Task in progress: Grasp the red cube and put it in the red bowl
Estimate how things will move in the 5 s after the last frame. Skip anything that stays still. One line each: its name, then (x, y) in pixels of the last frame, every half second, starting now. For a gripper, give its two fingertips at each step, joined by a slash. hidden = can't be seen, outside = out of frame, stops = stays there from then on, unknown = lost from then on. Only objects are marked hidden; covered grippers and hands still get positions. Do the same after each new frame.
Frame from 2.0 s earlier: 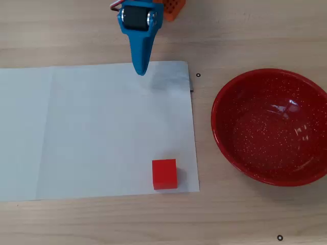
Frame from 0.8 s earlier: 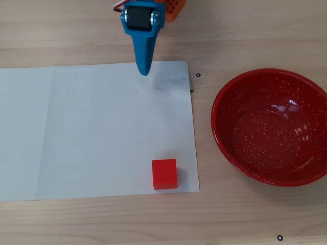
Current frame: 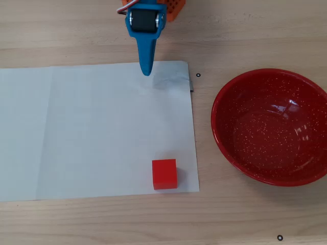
red cube: (165, 174) (165, 174) (165, 174) (165, 174) (165, 174) (165, 174) (165, 174) (165, 174) (164, 167) (162, 152) (160, 114)
blue gripper: (147, 75)/(148, 72) (147, 65)/(147, 62) (150, 72)/(150, 69) (158, 110)/(158, 105) (163, 156)/(163, 137) (165, 192)/(163, 147) (166, 205)/(164, 154) (167, 210)/(165, 157) (166, 188)/(165, 156) (164, 170)/(163, 143) (161, 135)/(160, 105)

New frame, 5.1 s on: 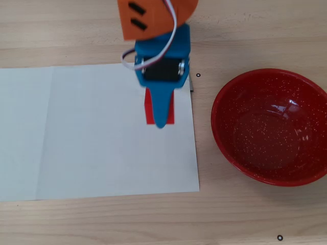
red cube: (159, 106) (238, 89) (297, 86) (281, 141) stops
blue gripper: (160, 127)/(159, 96) (246, 108)/(232, 80) (313, 96)/(288, 70) (305, 111)/(277, 89) (242, 74)/(228, 50) (186, 46)/(182, 23) (159, 64)/(159, 41) (159, 82)/(158, 65) (158, 75)/(158, 71) stops

